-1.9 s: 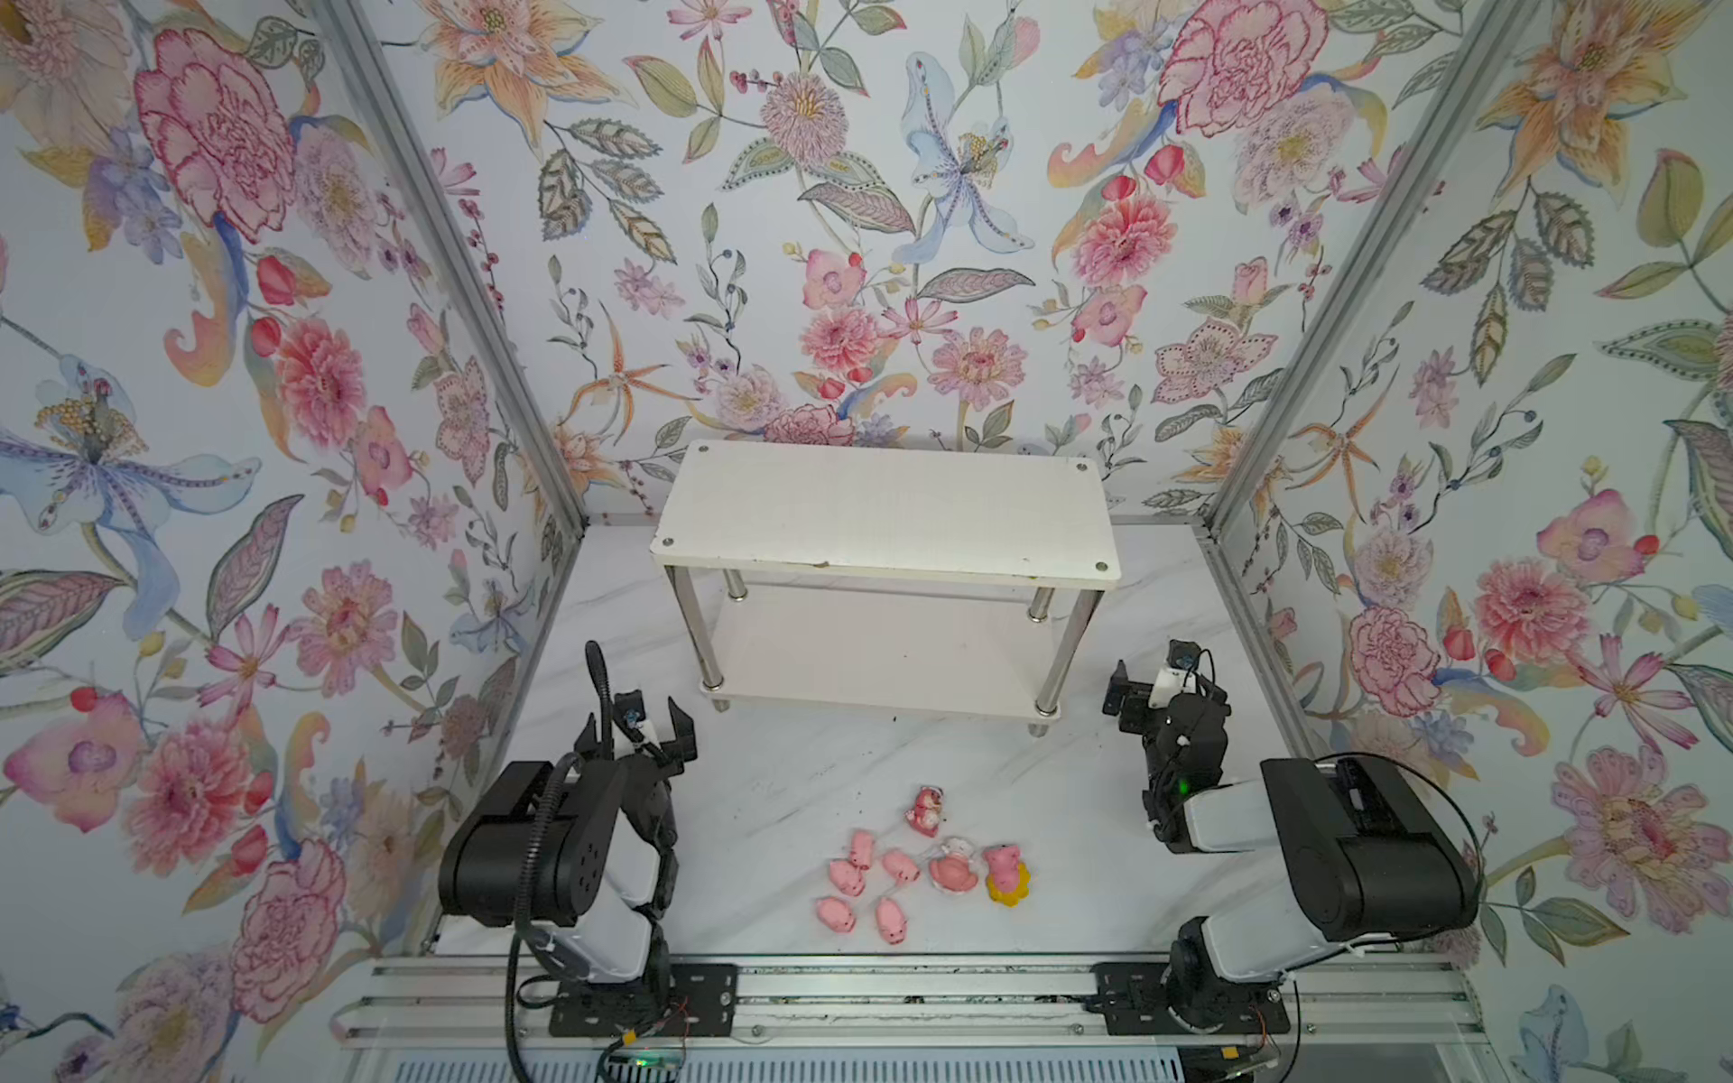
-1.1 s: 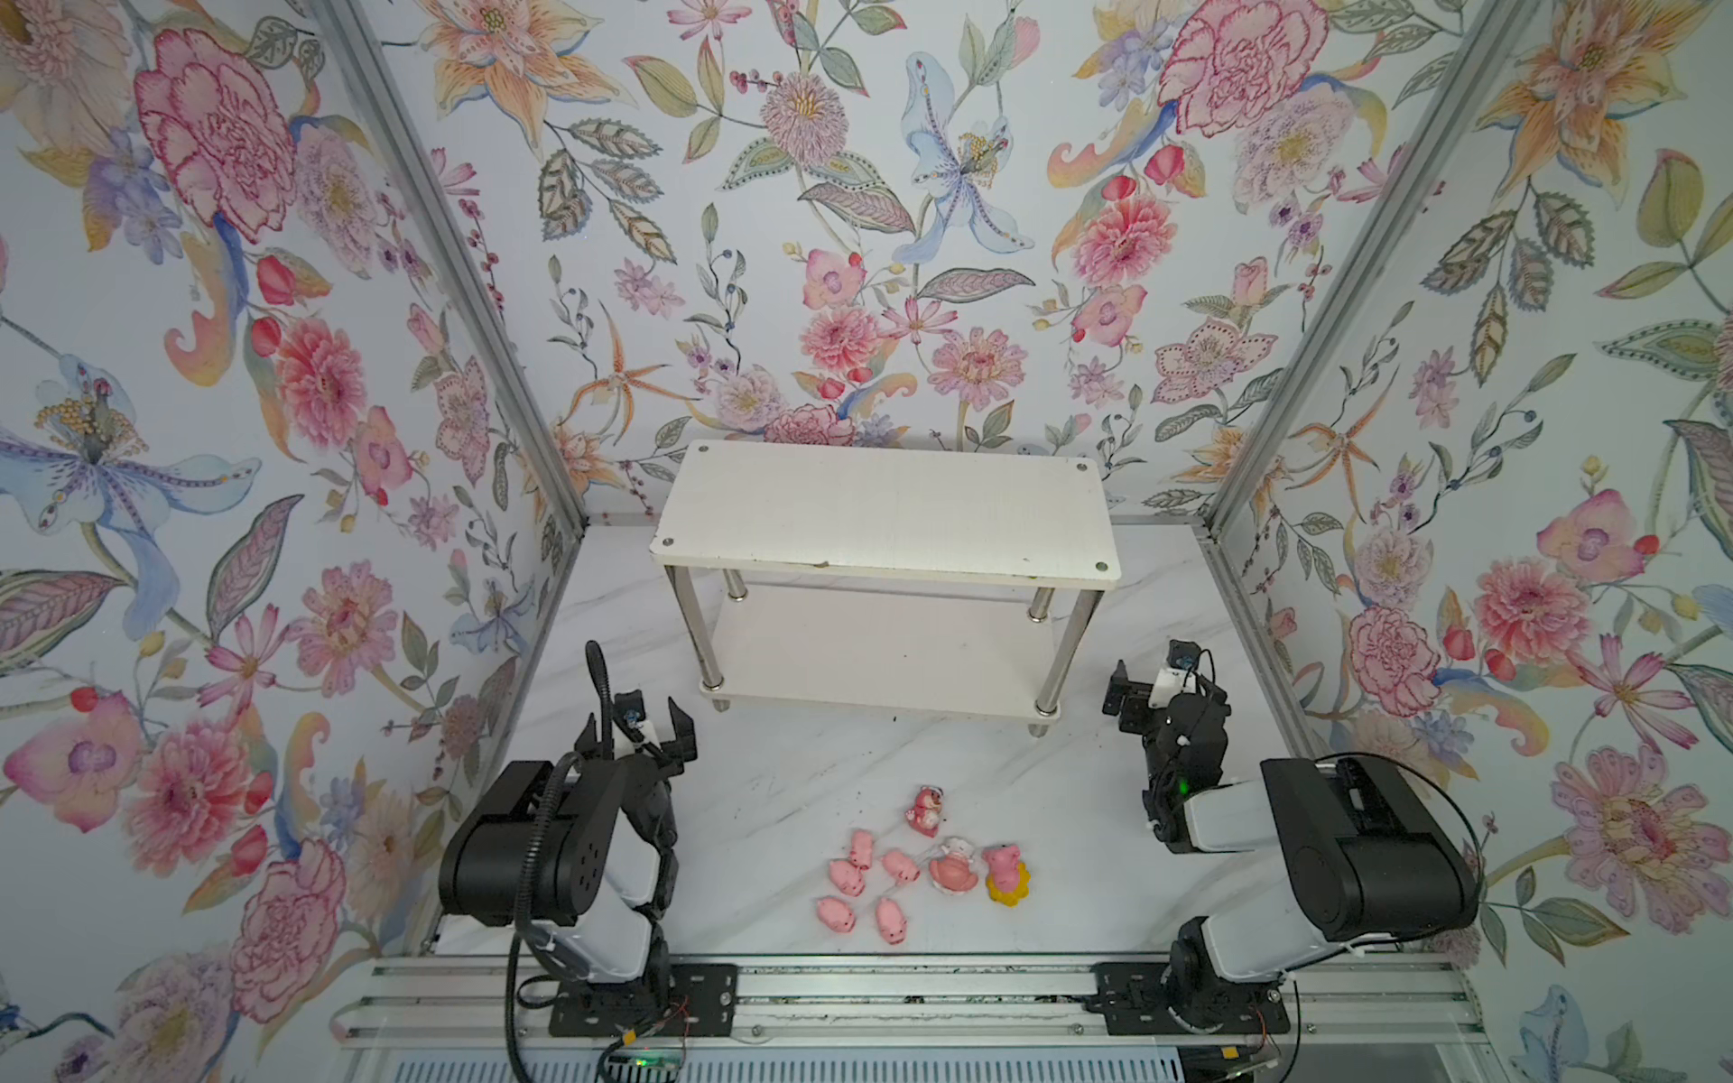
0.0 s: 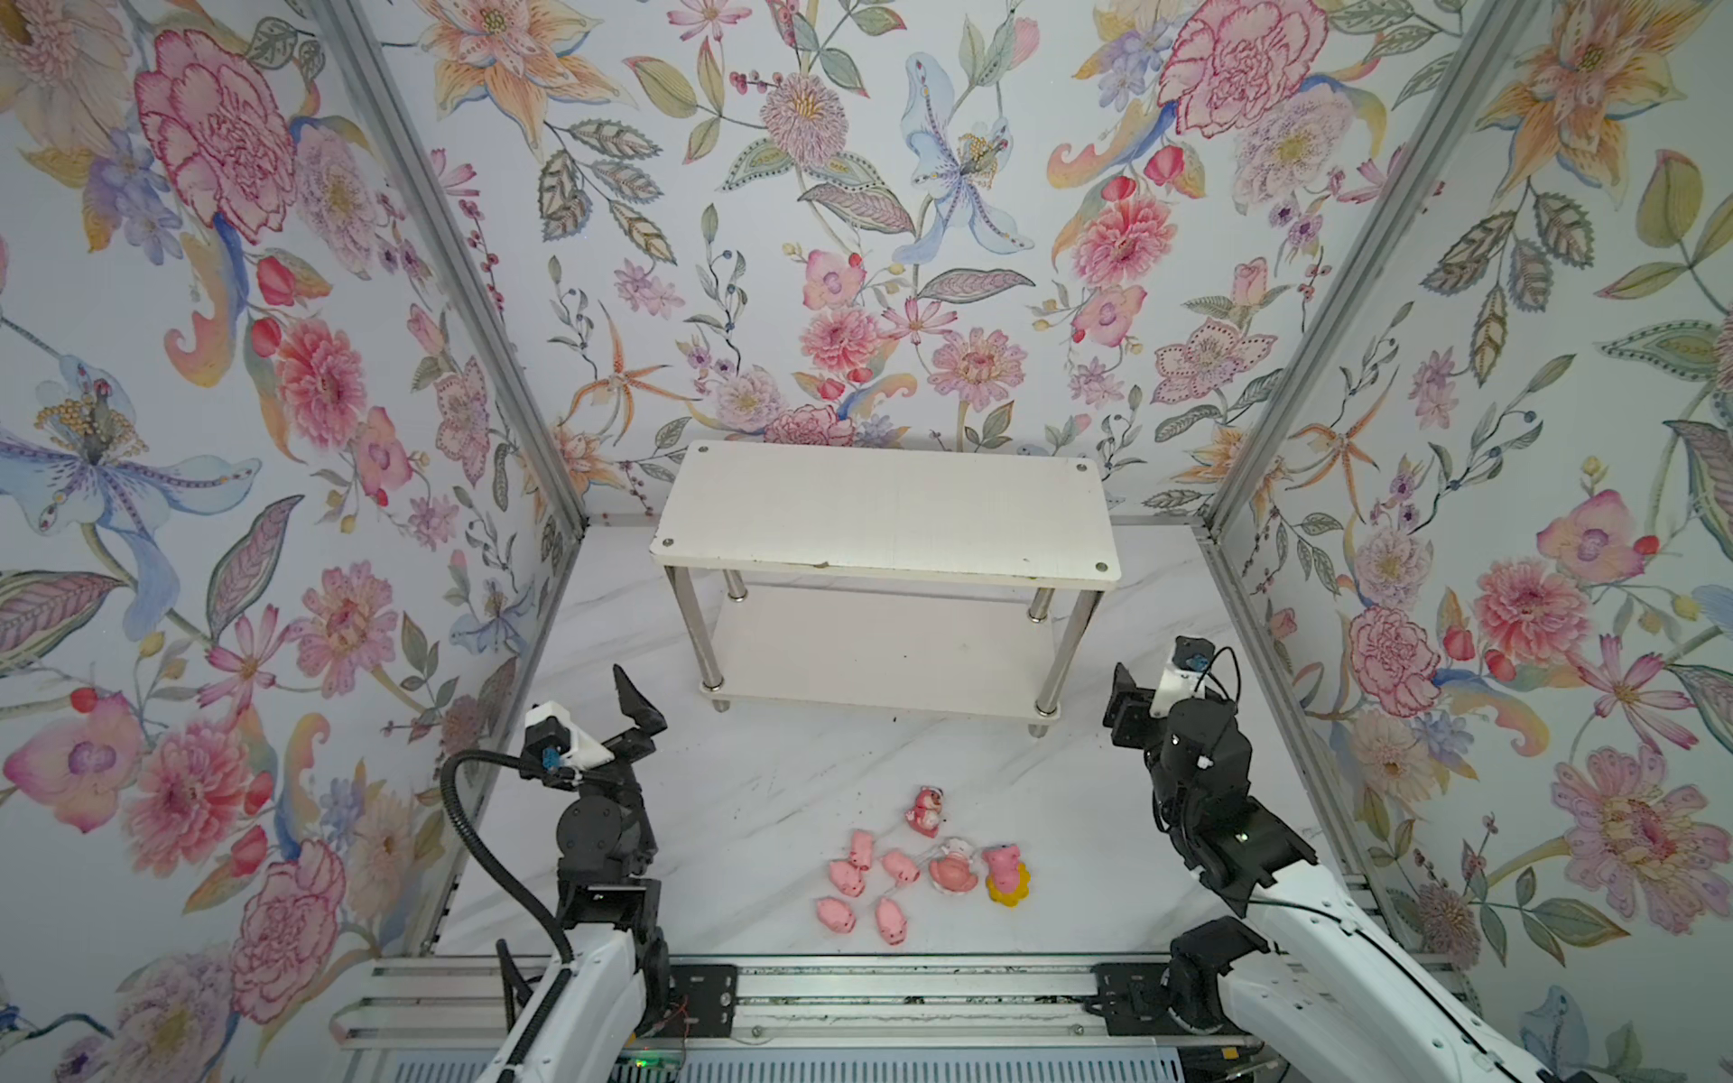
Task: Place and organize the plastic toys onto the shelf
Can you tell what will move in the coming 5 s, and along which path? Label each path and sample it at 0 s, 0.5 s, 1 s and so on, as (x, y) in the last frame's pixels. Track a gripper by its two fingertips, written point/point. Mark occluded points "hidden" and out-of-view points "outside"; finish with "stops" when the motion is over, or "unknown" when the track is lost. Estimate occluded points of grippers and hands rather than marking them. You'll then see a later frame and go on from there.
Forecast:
white two-tier shelf: (885, 569) (885, 569) (933, 557) (969, 549) stops
pink and white bear toy: (926, 810) (926, 810) (926, 810) (926, 810) (926, 810) (926, 810) (924, 811) (921, 811) (907, 782) (891, 697) hidden
robot's left gripper: (542, 704)/(618, 667) (601, 677)/(667, 658) (663, 620)/(709, 614) (745, 592)/(786, 595) (728, 655)/(772, 660) (791, 733)/(829, 749) (787, 748)/(827, 765) (795, 748)/(835, 766) (795, 741)/(835, 760) (787, 732)/(829, 750) (777, 739)/(819, 754)
robot's right gripper: (1120, 667)/(1176, 674) (1043, 699)/(1085, 688) (1074, 629)/(1103, 626) (1138, 597)/(1177, 606) (1082, 691)/(1131, 694) (932, 763)/(978, 759) (907, 786)/(948, 789) (899, 803)/(928, 806) (889, 769)/(907, 769) (886, 678)/(905, 674) (852, 634)/(875, 633)

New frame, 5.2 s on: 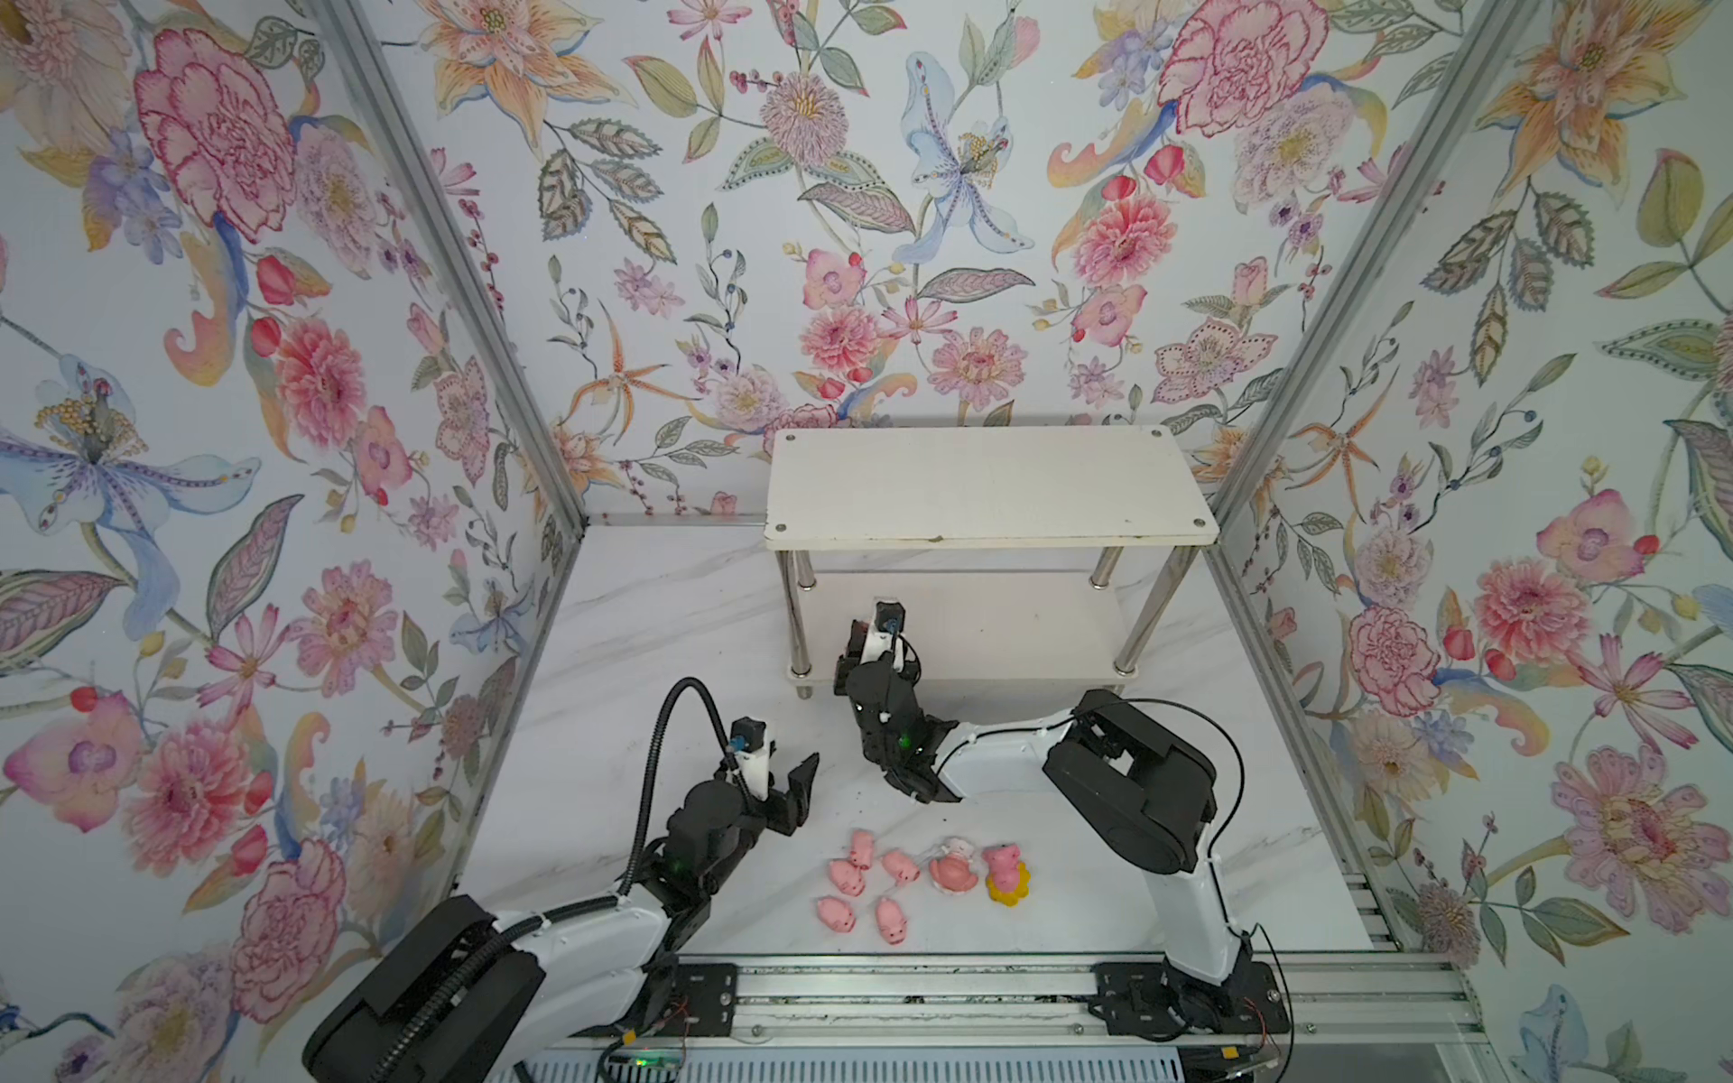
robot's left gripper: (776, 743)/(817, 756) (779, 742)/(820, 754) (784, 737)/(825, 750) (784, 735)/(828, 749) (770, 728)/(831, 747) (755, 729)/(809, 740) (741, 731)/(796, 738) stops
robot's right gripper: (856, 622)/(878, 623) (855, 631)/(877, 633) (845, 646)/(868, 648) (829, 654)/(875, 658) (843, 649)/(907, 654) (866, 711)/(913, 703) (831, 676)/(880, 661) (839, 673)/(872, 659) (841, 664)/(864, 652) (837, 653)/(869, 638) (880, 687)/(927, 668)

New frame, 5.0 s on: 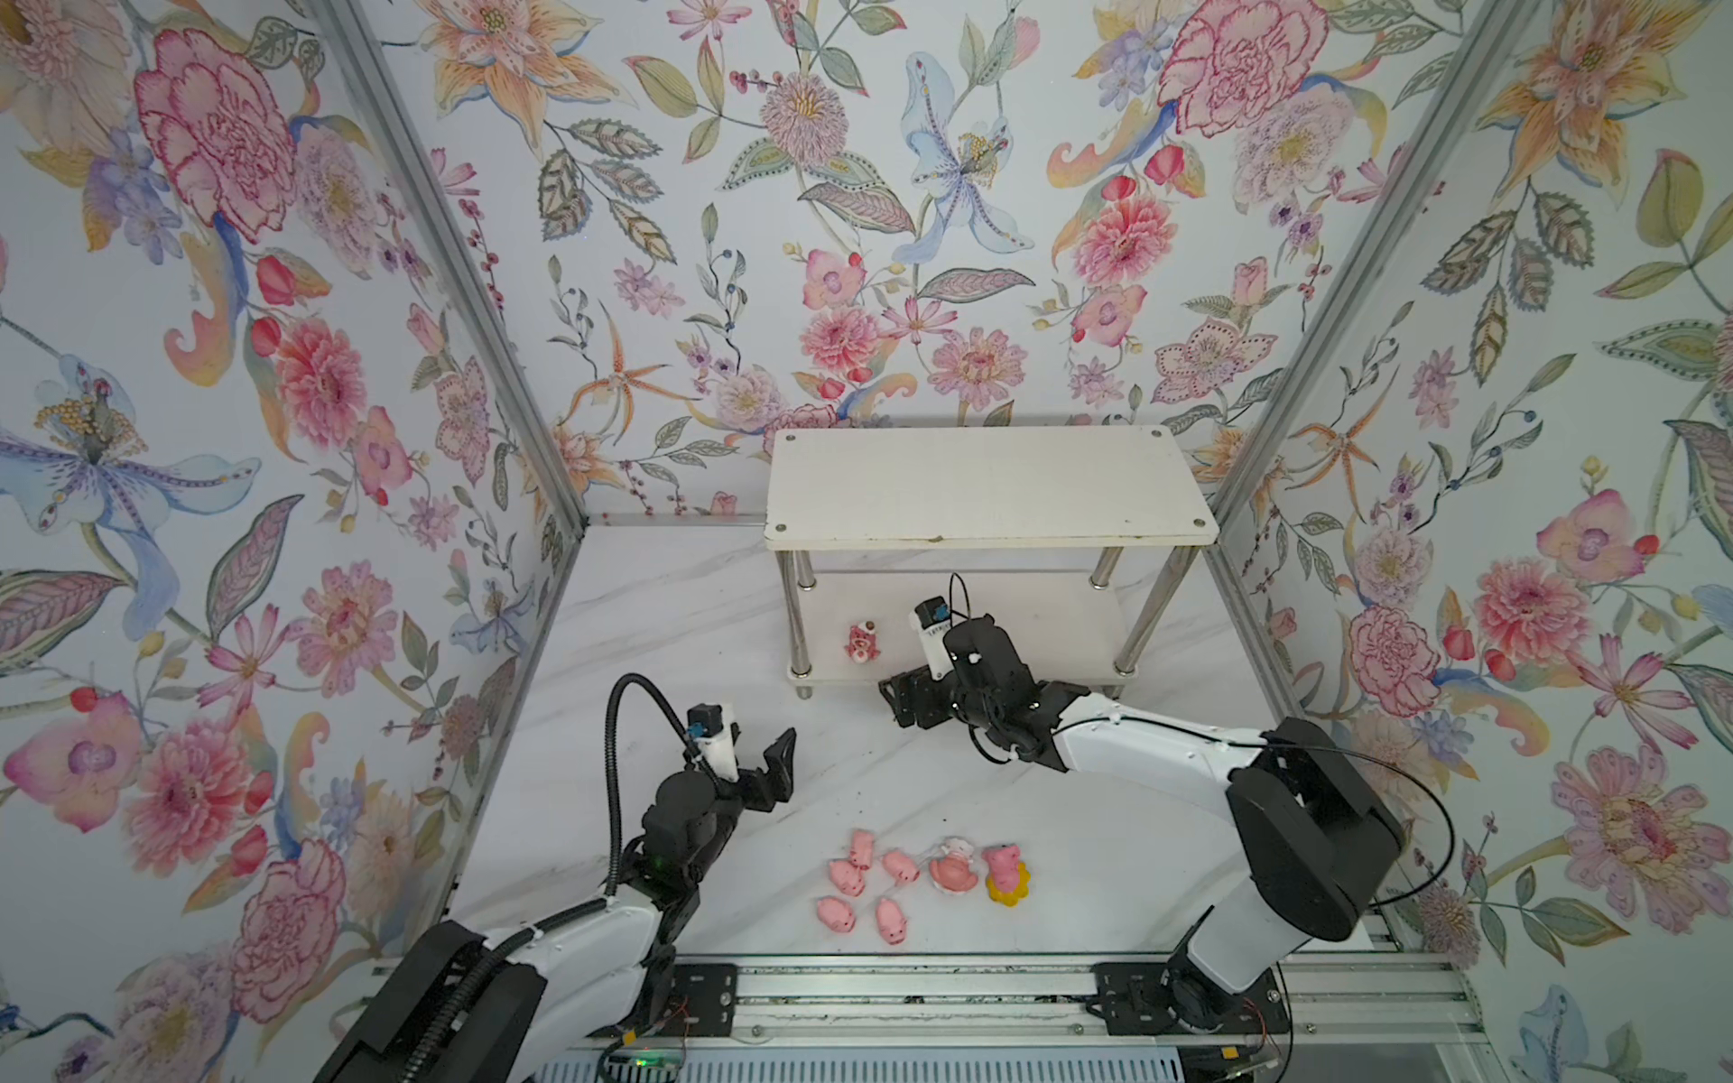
pink toy with yellow petals: (1007, 875) (1007, 875) hidden (1007, 875) (1002, 864) (994, 851) (994, 848) (994, 832) hidden (1021, 788) (1027, 781)
robot's left gripper: (739, 726)/(792, 732) (766, 746)/(808, 755) (781, 759)/(824, 770) (788, 760)/(830, 771) stops
robot's right gripper: (880, 687)/(927, 668) (957, 808)/(994, 797) (952, 895)/(980, 878) (1012, 864)/(1048, 858) (1012, 849)/(1031, 849) (993, 793)/(1017, 796) (1014, 868)/(1034, 870) (989, 835)/(1016, 837) (964, 814)/(1014, 803) (991, 814)/(1043, 808) (1008, 785)/(1041, 784)

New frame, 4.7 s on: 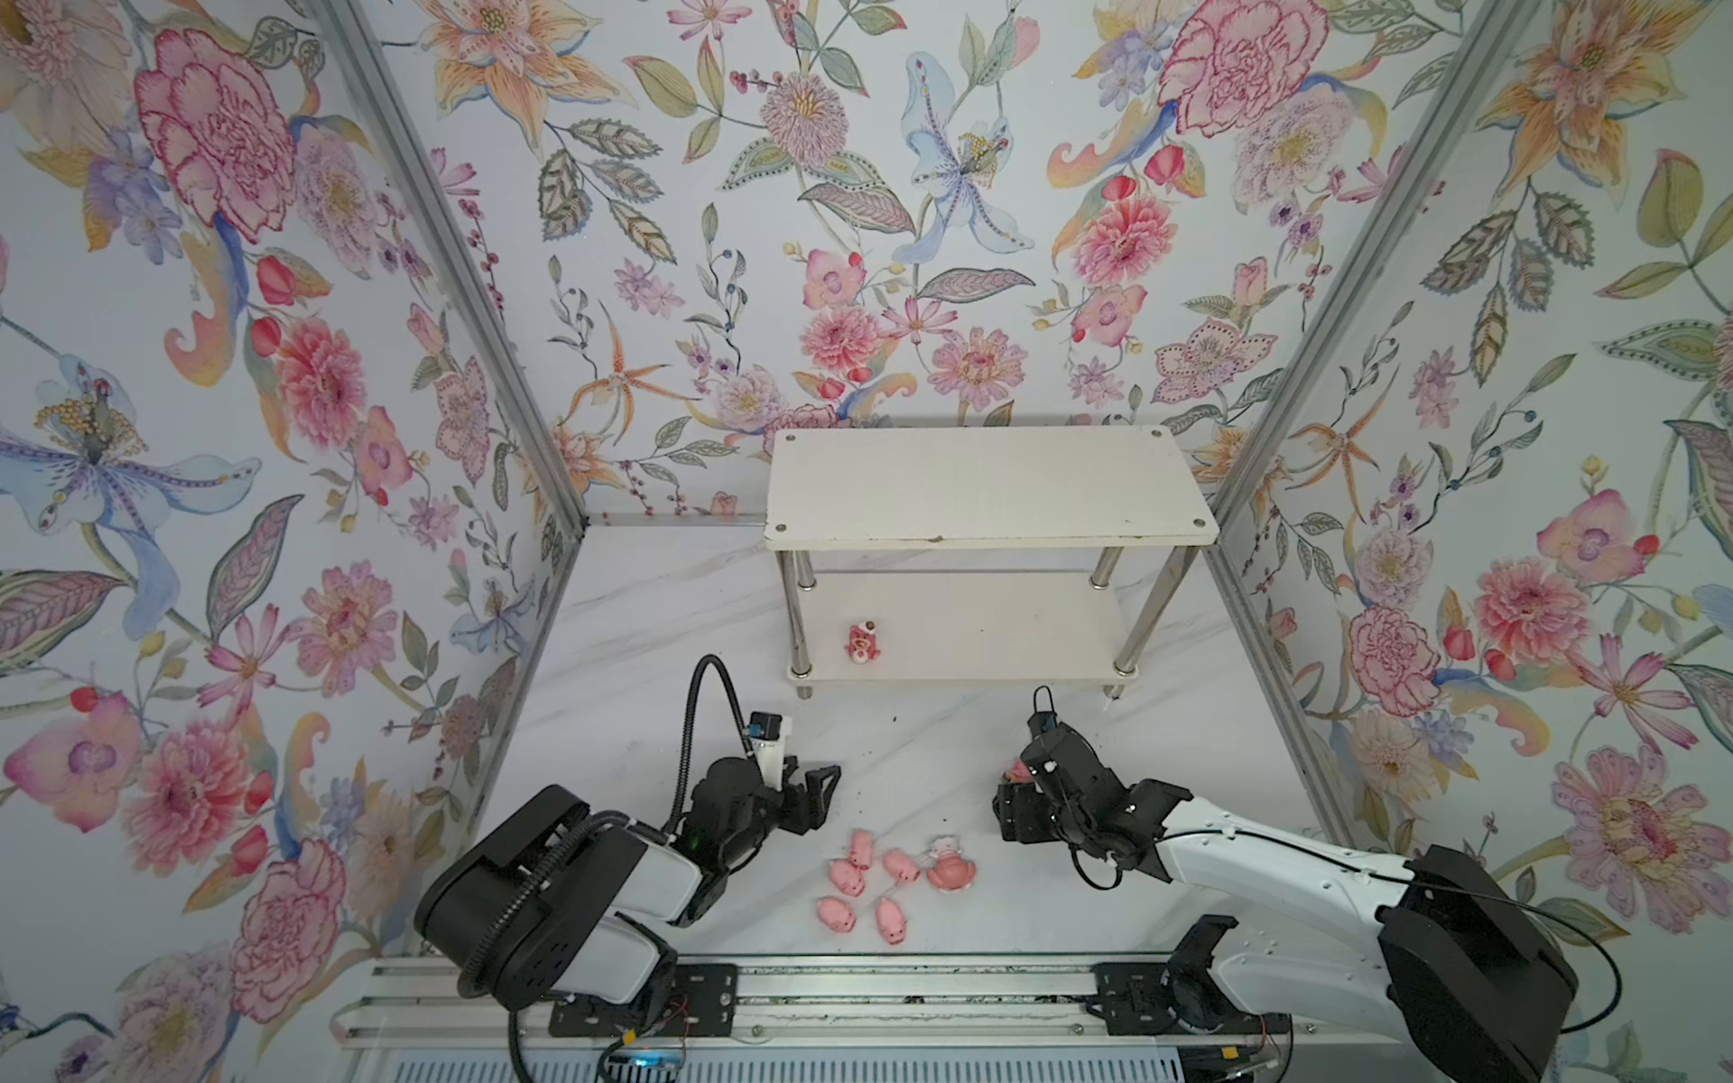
pink toy with yellow petals: (1021, 788) (1032, 777) hidden hidden (1026, 786) (1042, 846) (1045, 867) hidden hidden (1048, 883) (1062, 890)
robot's right gripper: (995, 806)/(1044, 802) (1016, 771)/(1041, 772) (1003, 765)/(1050, 762) (986, 775)/(1020, 764) (1002, 783)/(1026, 773) (1030, 870)/(1054, 854) (1009, 856)/(1052, 824) (1044, 881)/(1102, 860) (1024, 877)/(1059, 866) (1023, 871)/(1049, 862) (1067, 920)/(1088, 900)

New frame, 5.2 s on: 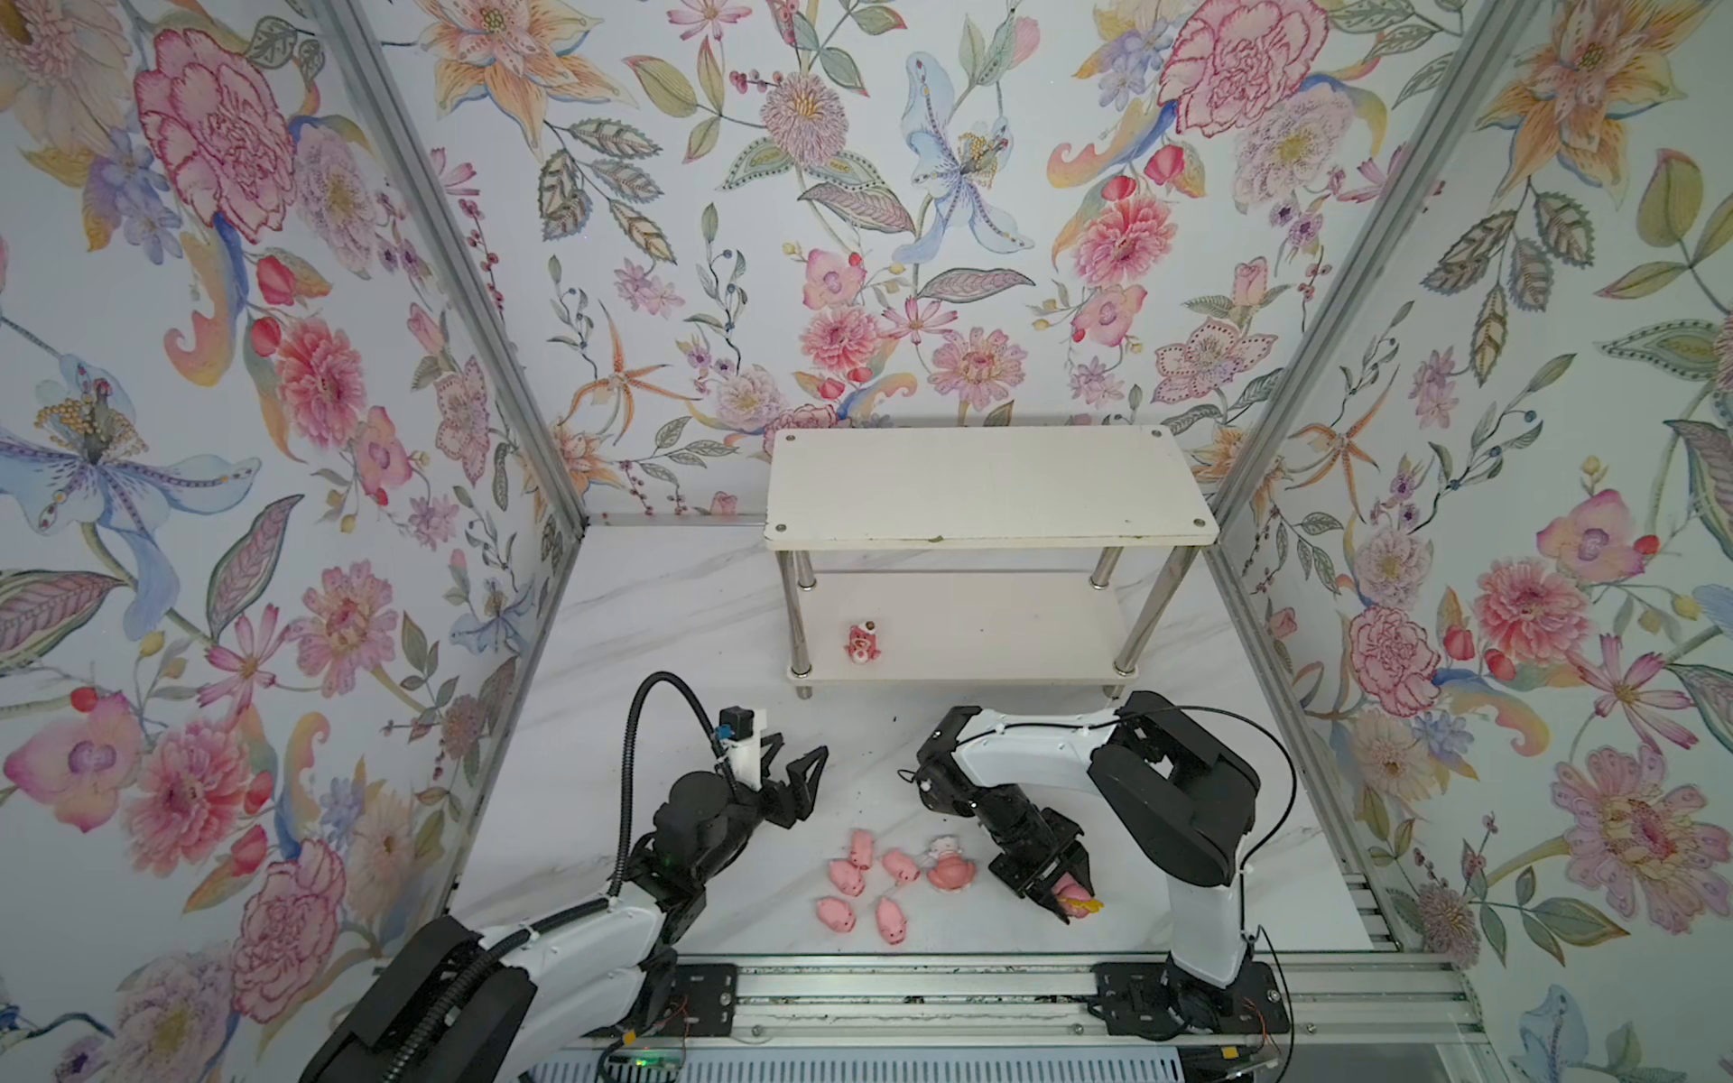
pink toy with yellow petals: (1072, 896) (1061, 880) (1061, 883) (1059, 885) (1048, 864) (1043, 823) (1035, 815) hidden hidden hidden (1064, 891)
robot's right gripper: (1068, 919)/(1088, 897) (1051, 896)/(1086, 854) (1043, 862)/(1106, 847) (1023, 889)/(1079, 909) (1019, 870)/(1063, 891) (1036, 841)/(1054, 846) (1066, 827)/(1079, 825) (1029, 856)/(1070, 831) (1009, 832)/(1042, 809) (1024, 830)/(1042, 817) (1062, 915)/(1079, 898)

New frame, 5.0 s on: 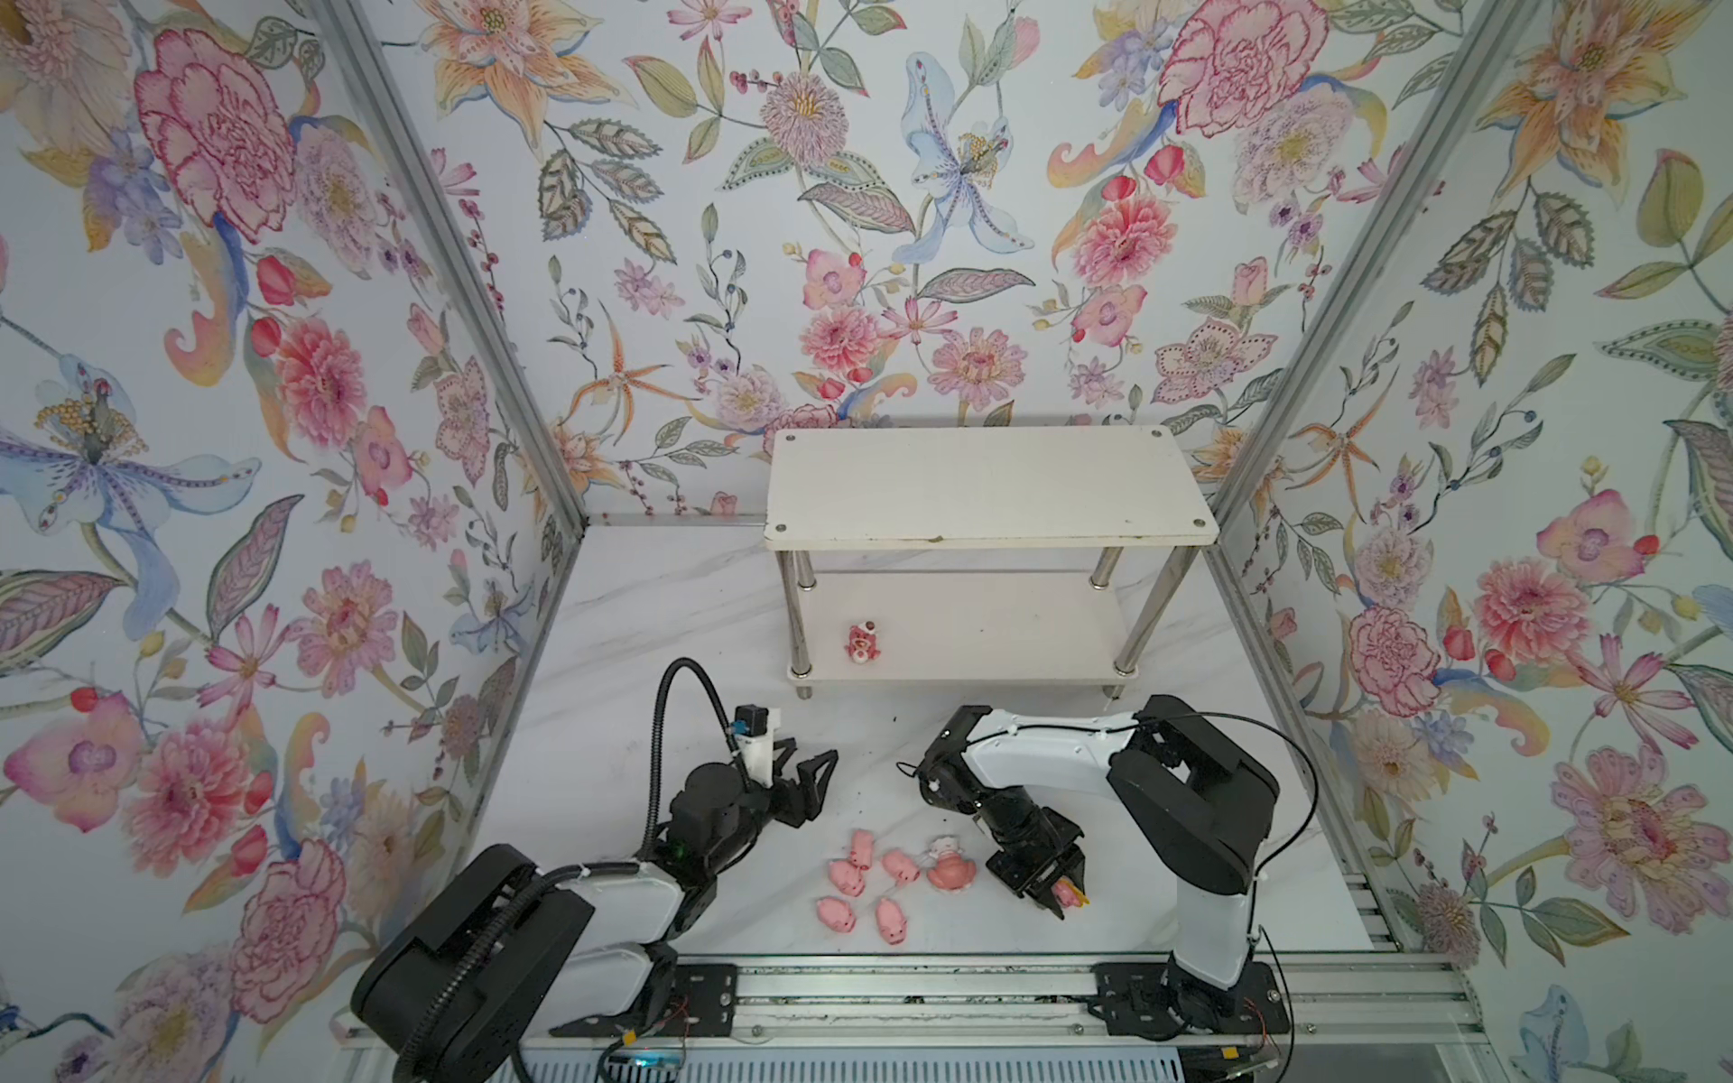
pink toy with yellow petals: (1064, 891) (1056, 877) (1056, 880) (1056, 880) (1017, 839) (956, 719) (952, 660) (959, 647) hidden hidden hidden
robot's right gripper: (1062, 915)/(1079, 898) (1036, 902)/(1072, 861) (1052, 869)/(1111, 857) (1027, 882)/(1068, 881) (1019, 864)/(1040, 860) (913, 691)/(925, 675) (951, 663)/(960, 645) (948, 645)/(956, 627) stops

